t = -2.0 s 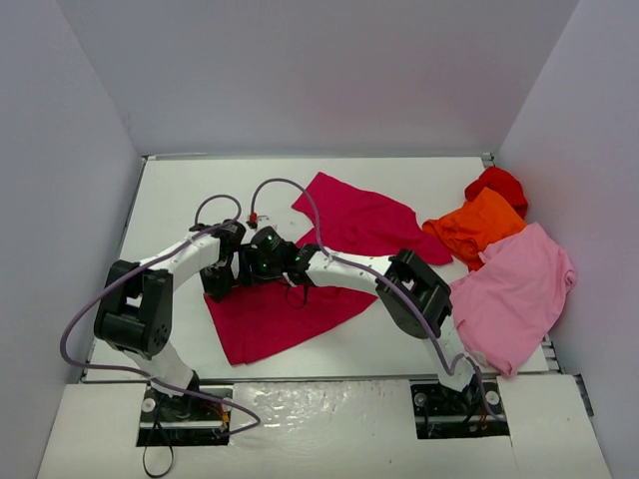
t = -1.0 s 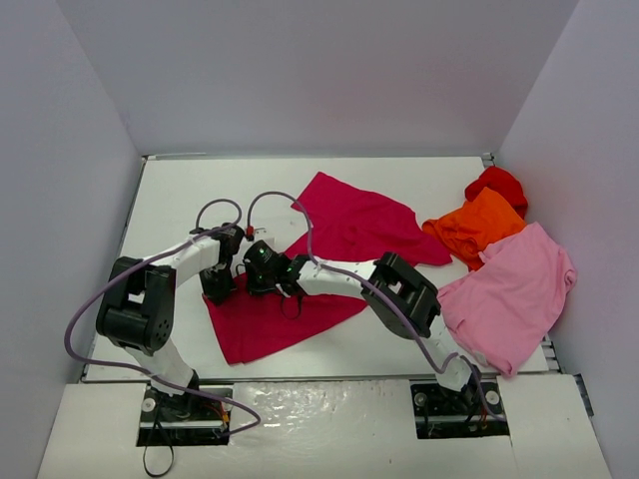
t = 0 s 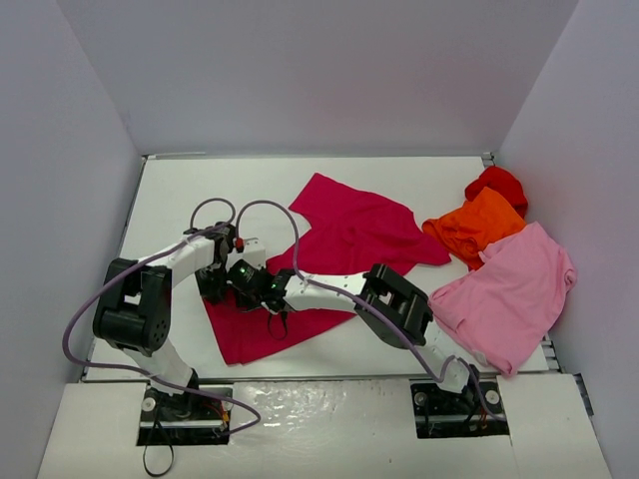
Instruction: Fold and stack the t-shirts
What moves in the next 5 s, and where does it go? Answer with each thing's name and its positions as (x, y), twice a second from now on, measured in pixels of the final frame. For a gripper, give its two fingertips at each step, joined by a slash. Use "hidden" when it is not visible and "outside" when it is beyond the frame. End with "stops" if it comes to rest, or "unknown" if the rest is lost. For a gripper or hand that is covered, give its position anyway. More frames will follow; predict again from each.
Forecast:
right gripper: (241, 310)/(235, 290) (243, 312)/(237, 292) (241, 310)/(235, 290) (237, 302)/(230, 286) (237, 297)/(229, 281) (232, 301)/(225, 282) (235, 324)/(230, 301) (256, 357)/(252, 331) (264, 382)/(260, 354) (232, 393)/(228, 365) (222, 365)/(218, 336)

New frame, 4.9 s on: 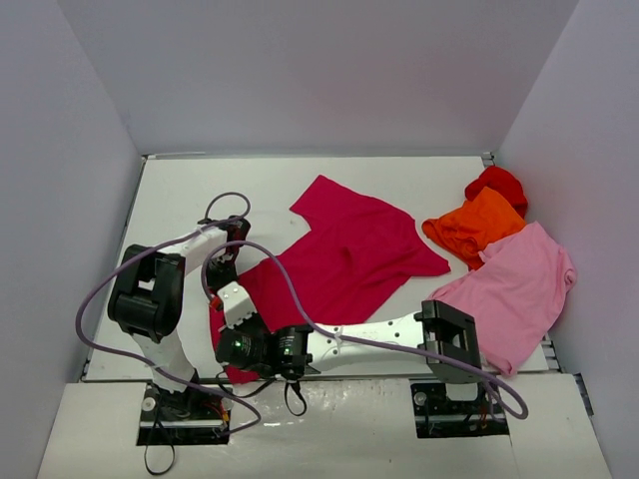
left gripper: (216, 296)/(222, 296) (216, 296)/(222, 296) (215, 295)/(222, 295) (200, 289)/(232, 273) (209, 321)/(229, 314) (223, 330)/(243, 325) (239, 337)/(259, 334) (245, 345)/(266, 344) (249, 345)/(270, 342) (251, 340)/(272, 335) (249, 326)/(273, 320)
right gripper: (224, 366)/(221, 336) (214, 359)/(203, 331) (218, 350)/(202, 323) (323, 252)/(329, 216) (336, 254)/(334, 223) (339, 257)/(336, 231) (342, 261)/(338, 239) (345, 252)/(341, 232) (354, 240)/(350, 219) (357, 238)/(354, 216) (357, 246)/(354, 222)

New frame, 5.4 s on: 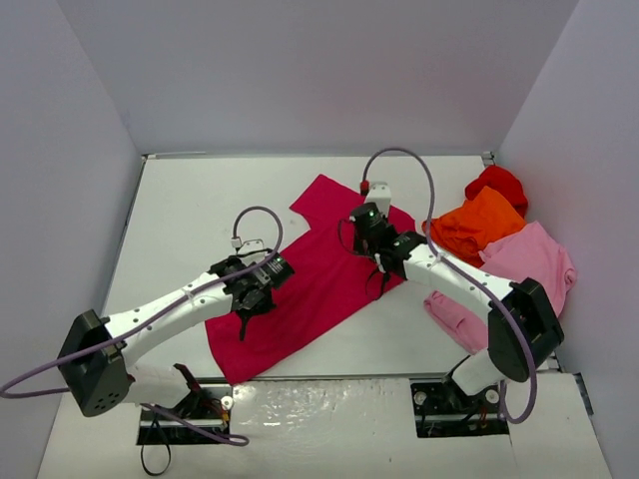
left gripper: (248, 315)/(274, 308) (268, 325)/(288, 319) (261, 310)/(270, 307) (228, 299)/(237, 299) (220, 303)/(247, 296) (238, 323)/(260, 318) (244, 325)/(265, 320) (248, 326)/(269, 320) (228, 319)/(253, 311) (189, 320)/(215, 309) (150, 334)/(169, 320)
right gripper: (357, 252)/(354, 228) (357, 273)/(354, 262) (357, 300)/(354, 292) (349, 323)/(346, 315) (321, 264)/(318, 256) (328, 234)/(326, 226) (340, 222)/(361, 209) (350, 213)/(394, 194) (308, 250)/(328, 225) (262, 296)/(257, 274) (245, 316)/(240, 302)

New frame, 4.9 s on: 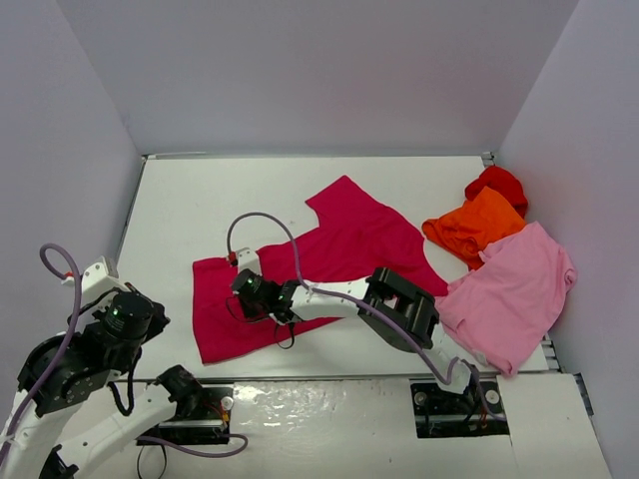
crimson t-shirt: (321, 271) (311, 264) (302, 257) (303, 257) (305, 256) (306, 255) stops
left gripper: (150, 334)/(169, 320) (151, 336)/(170, 322) (155, 337)/(174, 323) (201, 317)/(221, 308) (248, 296)/(267, 292) (280, 283)/(300, 282) stops
right gripper: (247, 317)/(242, 304) (227, 300)/(220, 277) (213, 285)/(206, 254) (272, 284)/(267, 255) (330, 283)/(328, 256) (371, 281)/(371, 260) (381, 266)/(380, 256) (388, 242)/(389, 228) (382, 231)/(389, 201) (388, 251)/(393, 224) (396, 275)/(397, 254)

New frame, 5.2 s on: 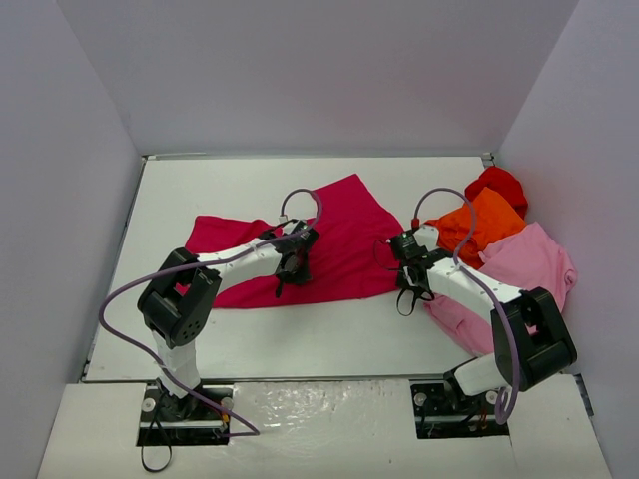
left gripper: (284, 283)/(305, 283) (281, 285)/(303, 285) (279, 286)/(302, 286) (279, 287)/(302, 287) (276, 291)/(299, 291) (271, 281)/(296, 281) (265, 268)/(292, 267) (256, 257)/(284, 256) (243, 250)/(270, 247) (230, 242)/(257, 238) (223, 238)/(249, 233)
right gripper: (399, 286)/(398, 268) (401, 292)/(399, 277) (402, 298)/(399, 284) (395, 301)/(392, 284) (368, 268)/(377, 264) (360, 243)/(375, 244) (359, 220)/(378, 223) (355, 206)/(376, 210) (345, 203)/(366, 205) (335, 200)/(357, 200) (330, 199)/(351, 198)

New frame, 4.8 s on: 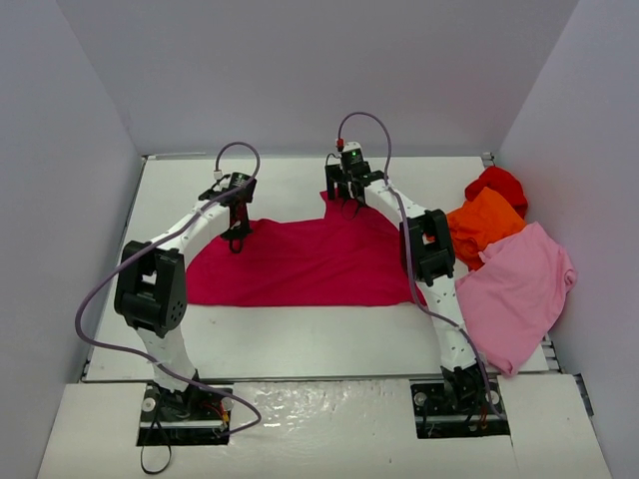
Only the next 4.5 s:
left gripper: (223, 237)/(249, 233) (224, 238)/(250, 233) (228, 233)/(251, 229) (217, 221)/(233, 219) (217, 217)/(230, 216) (219, 215)/(229, 214) (222, 213)/(229, 212) (219, 221)/(227, 220) (213, 221)/(221, 220) (209, 228)/(217, 227)
right gripper: (329, 199)/(351, 198) (331, 199)/(351, 198) (340, 199)/(349, 198) (342, 198)/(349, 198) (343, 198)/(350, 198) (344, 198)/(351, 198) (345, 199)/(352, 199) (350, 204)/(357, 204) (353, 207)/(360, 207) (357, 207)/(364, 207)

